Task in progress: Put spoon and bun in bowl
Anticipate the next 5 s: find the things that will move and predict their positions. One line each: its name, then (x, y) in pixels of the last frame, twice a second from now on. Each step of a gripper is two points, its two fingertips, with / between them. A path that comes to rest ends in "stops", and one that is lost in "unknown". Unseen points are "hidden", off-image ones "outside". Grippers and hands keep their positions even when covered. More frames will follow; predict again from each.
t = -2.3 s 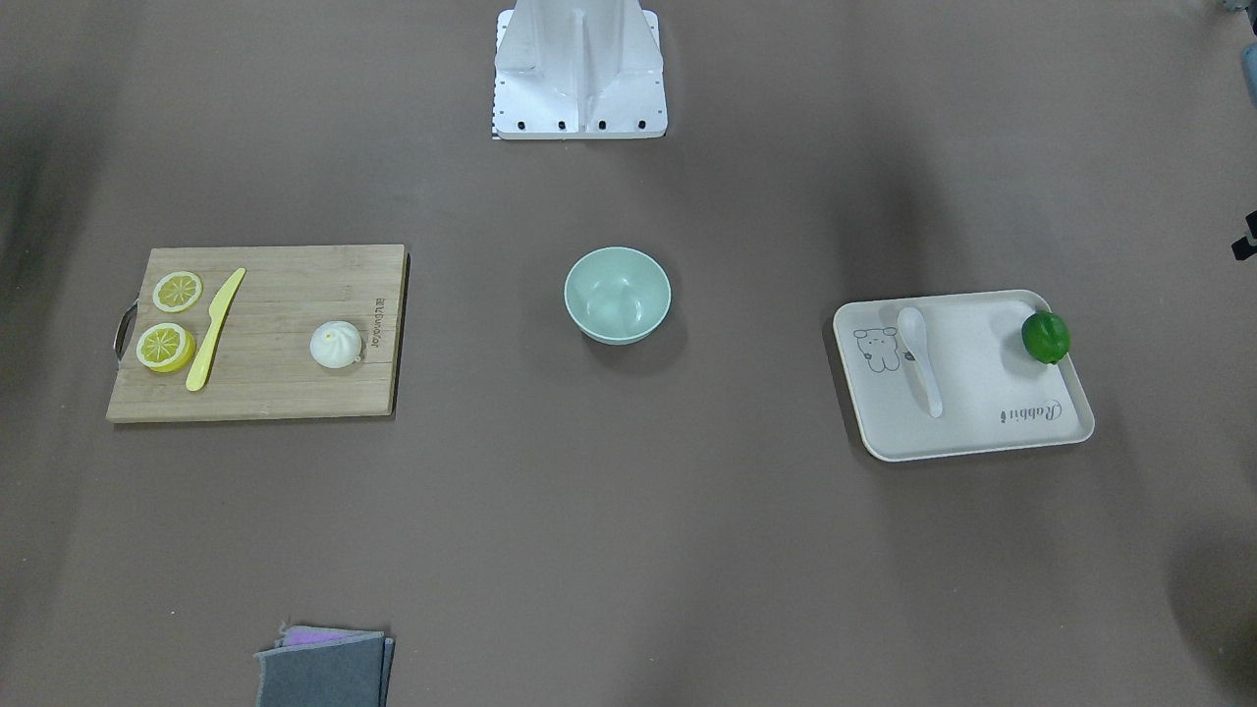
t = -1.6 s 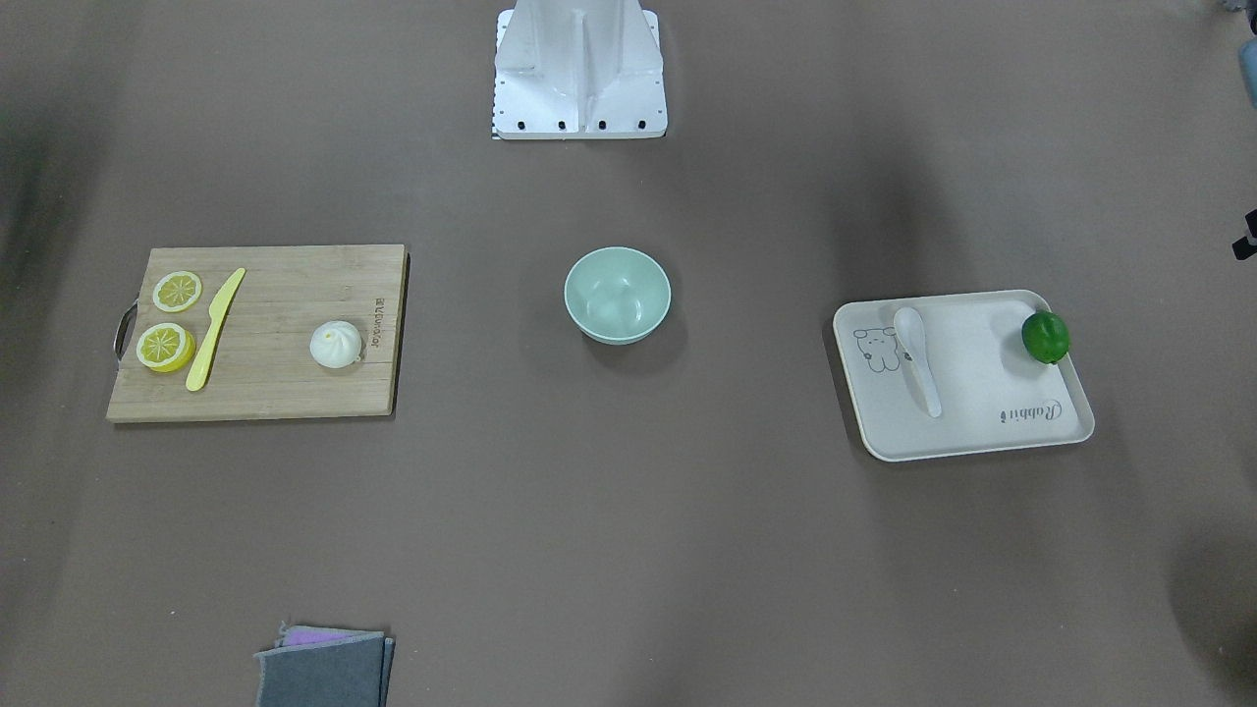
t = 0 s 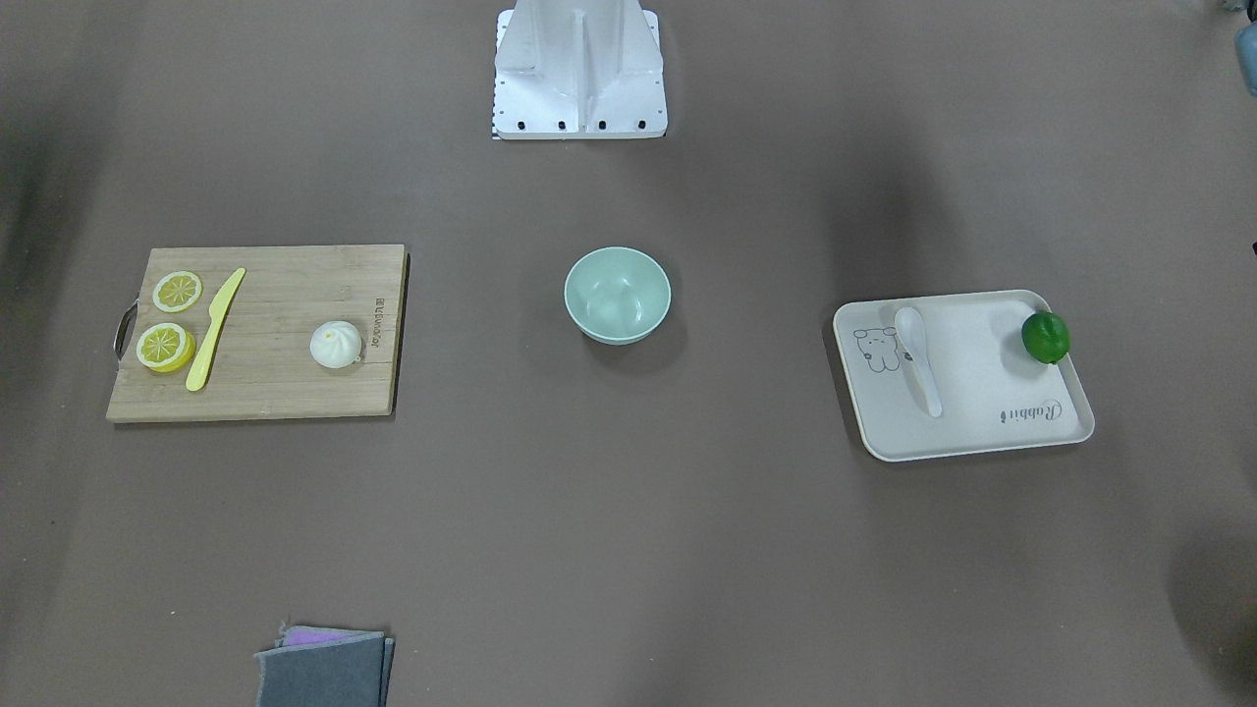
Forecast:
robot's left gripper: outside/(1255, 255) outside/(1254, 259) outside/(1254, 260) outside/(1253, 260) outside/(1253, 260) outside/(1254, 261) outside/(1253, 260) outside/(1251, 273) (1204, 328)/(1131, 321) (1050, 358)/(985, 362) (987, 374)/(935, 377)
robot's right gripper: outside outside outside outside outside outside outside outside (53, 365)/outside (178, 356)/(111, 367) (261, 353)/(194, 364)

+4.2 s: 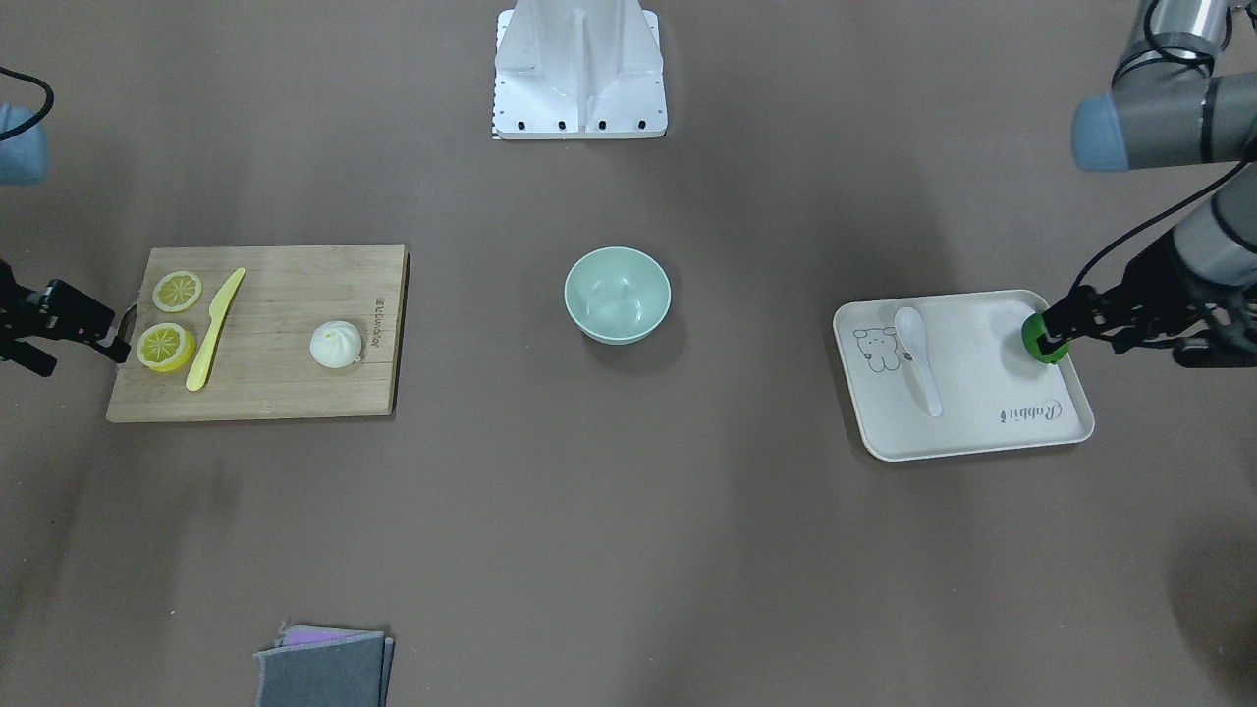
white spoon: (917, 357) (917, 357) (917, 357) hidden hidden hidden hidden (680, 327) (628, 321) (617, 320) (617, 320)
white bun: (336, 344) (336, 344) (336, 344) (336, 344) (336, 344) (336, 344) (336, 344) (336, 344) (336, 344) (366, 338) (405, 330)
robot's left gripper: (1115, 347)/(1046, 346) (1013, 369)/(955, 374) (968, 371)/(923, 374) (944, 364)/(905, 367) (924, 365)/(912, 365) (892, 364)/(880, 364) (732, 341)/(720, 341) (623, 306)/(611, 306) (637, 310)/(593, 308) (651, 312)/(582, 308) (655, 317)/(585, 313)
robot's right gripper: (122, 356)/(53, 369) (225, 358)/(158, 369) (281, 347)/(215, 360) (293, 343)/(227, 356) (296, 342)/(230, 355) (310, 341)/(244, 354) (348, 340)/(282, 352) (366, 332)/(302, 343) (377, 327)/(314, 337) (360, 335)/(303, 341) (355, 334)/(334, 337)

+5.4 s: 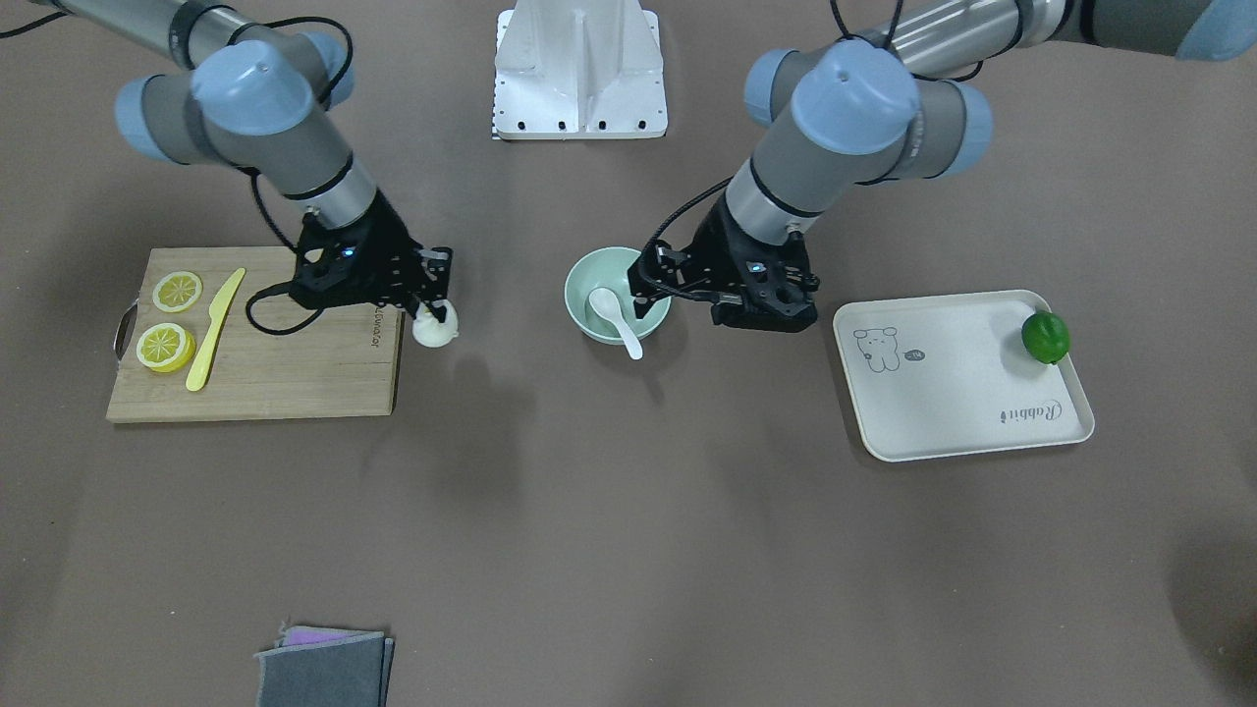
white bun: (434, 324) (502, 309) (570, 294) (626, 281) stops
robot's left gripper: (712, 319)/(641, 312) (854, 339)/(785, 325) (875, 346)/(807, 332) (922, 363)/(854, 351) (1035, 369)/(965, 351) (1093, 342)/(1027, 324) (1202, 307)/(1135, 291) outside/(1250, 268) outside outside outside
robot's right gripper: (441, 317)/(424, 319) (584, 276)/(574, 277) (632, 277)/(586, 279) (542, 278)/(475, 279) (317, 314)/(242, 319) (149, 314)/(67, 321) (8, 304)/outside outside outside outside outside

